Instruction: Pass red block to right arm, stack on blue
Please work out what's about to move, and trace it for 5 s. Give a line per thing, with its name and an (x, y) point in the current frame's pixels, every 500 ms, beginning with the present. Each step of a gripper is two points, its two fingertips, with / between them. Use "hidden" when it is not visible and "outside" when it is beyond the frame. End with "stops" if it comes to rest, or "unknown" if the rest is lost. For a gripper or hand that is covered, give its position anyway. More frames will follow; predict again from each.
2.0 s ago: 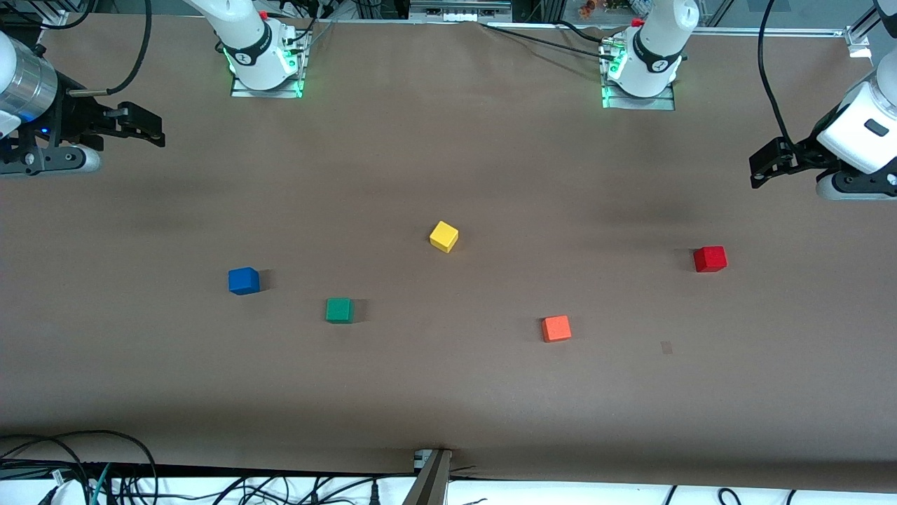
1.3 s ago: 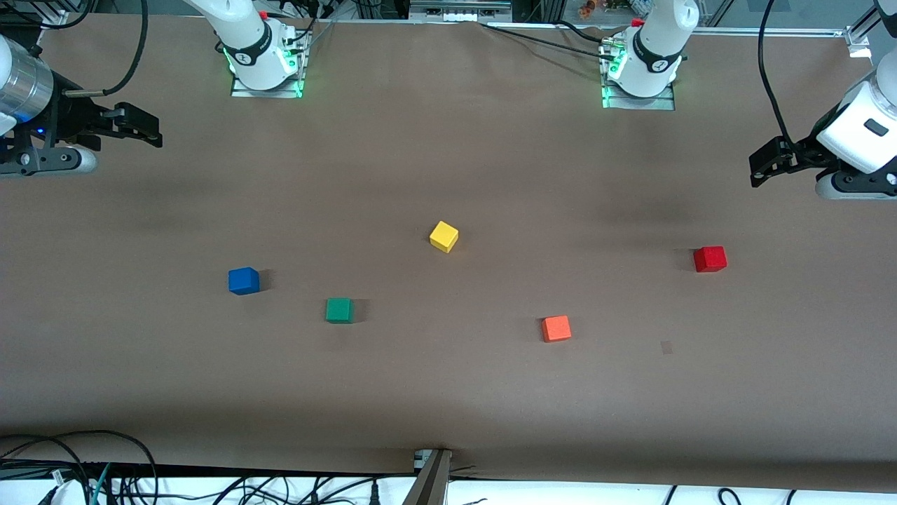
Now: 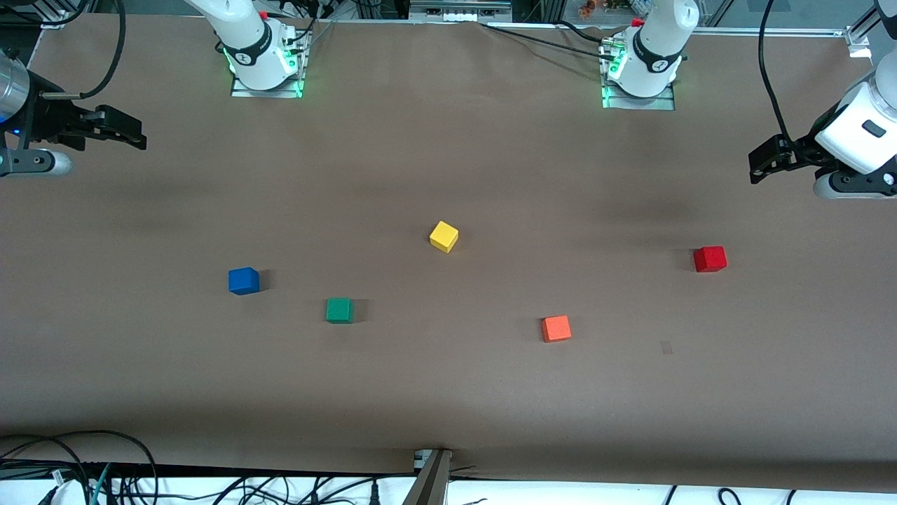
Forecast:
robot's left gripper: (754, 178)/(814, 178) (754, 178)/(814, 178) (754, 178)/(814, 178) (755, 178)/(815, 178) (755, 178)/(815, 178) (755, 178)/(816, 178) (756, 178)/(816, 178) (768, 193)/(824, 190) (744, 251)/(789, 247) (710, 267)/(749, 263) (692, 261)/(728, 258)
robot's right gripper: (86, 145)/(142, 144) (83, 147)/(140, 144) (78, 147)/(134, 145) (68, 148)/(124, 144) (67, 150)/(123, 146) (69, 153)/(125, 149) (70, 155)/(126, 151) (71, 157)/(127, 152) (71, 158)/(127, 153) (73, 159)/(129, 155) (78, 167)/(133, 163)

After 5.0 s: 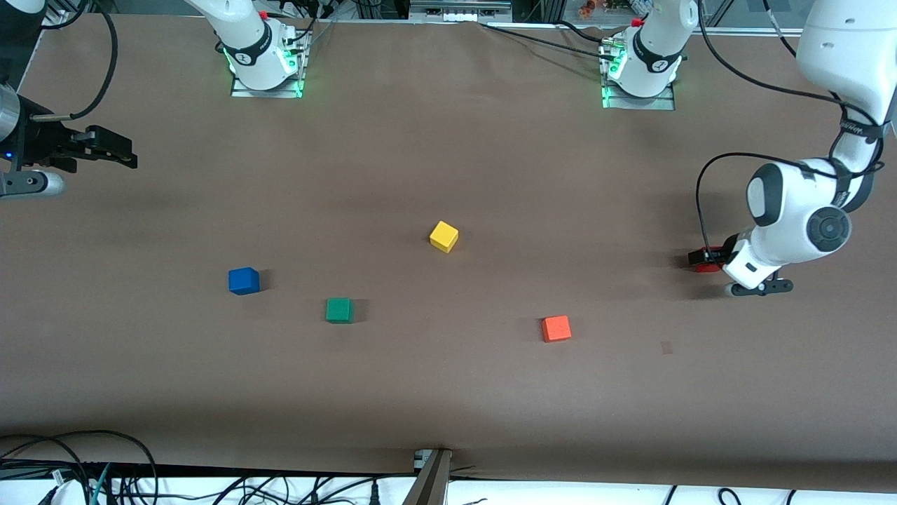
red block: (711, 260) (715, 262) (720, 265) (725, 268) (667, 270) (609, 277) (547, 281) (514, 267) (473, 258) (450, 254) (436, 254)
robot's left gripper: (693, 261)/(729, 258) (692, 259)/(717, 258) (704, 262)/(726, 262) (707, 264)/(732, 265) (662, 266)/(688, 272) (592, 268)/(616, 278) (530, 269)/(551, 284) (502, 252)/(512, 276) (453, 241)/(460, 269) (426, 241)/(433, 268) (416, 243)/(423, 270)
robot's right gripper: (77, 167)/(133, 162) (83, 172)/(138, 167) (88, 175)/(143, 170) (94, 178)/(148, 174) (102, 182)/(154, 177) (167, 196)/(208, 188) (251, 219)/(275, 212) (312, 241)/(321, 244) (368, 251)/(368, 260) (409, 256)/(406, 266) (423, 254)/(422, 263)

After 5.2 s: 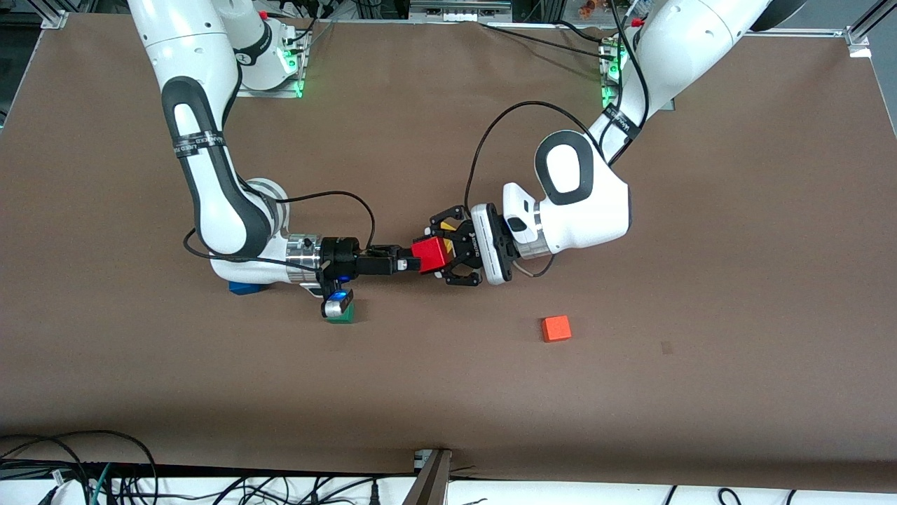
red block: (430, 254) (429, 254) (429, 254) (380, 262) (318, 273) (262, 283) (221, 289) (227, 283) (228, 279) (233, 277) (235, 275)
robot's left gripper: (416, 243)/(423, 271) (415, 243)/(422, 270) (414, 243)/(422, 270) (414, 232)/(427, 277) (421, 229)/(433, 278) (481, 220)/(484, 271) (522, 191)/(527, 242) (562, 194)/(571, 241) (610, 180)/(627, 224) (658, 174)/(694, 205) (715, 186)/(771, 201)
robot's right gripper: (425, 253)/(424, 261) (429, 251)/(429, 258) (435, 252)/(435, 256) (418, 262)/(418, 265) (332, 282)/(342, 281) (239, 286)/(260, 282) (208, 296)/(231, 292) (215, 288)/(239, 283) (215, 286)/(240, 282) (218, 284)/(242, 280) (225, 281)/(249, 278)

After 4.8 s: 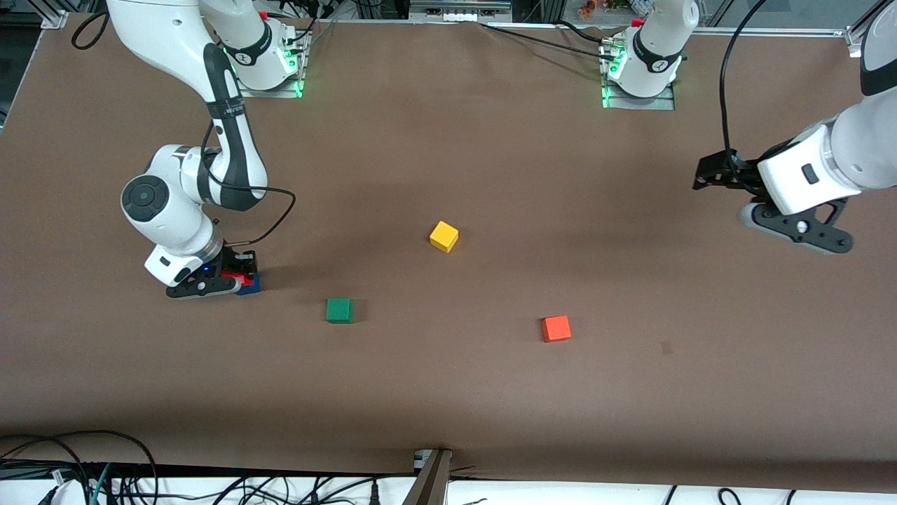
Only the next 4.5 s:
robot's left gripper: (697, 183)/(748, 203) (725, 177)/(785, 192) (760, 164)/(824, 172) (751, 168)/(810, 172) stops
robot's right gripper: (224, 281)/(248, 278) (223, 281)/(247, 278) (221, 280)/(245, 277) (202, 284)/(243, 279) (182, 277)/(225, 271) (176, 254)/(221, 251) (151, 219)/(201, 216) (74, 147)/(134, 147) (54, 132)/(114, 134) (60, 141)/(120, 142)

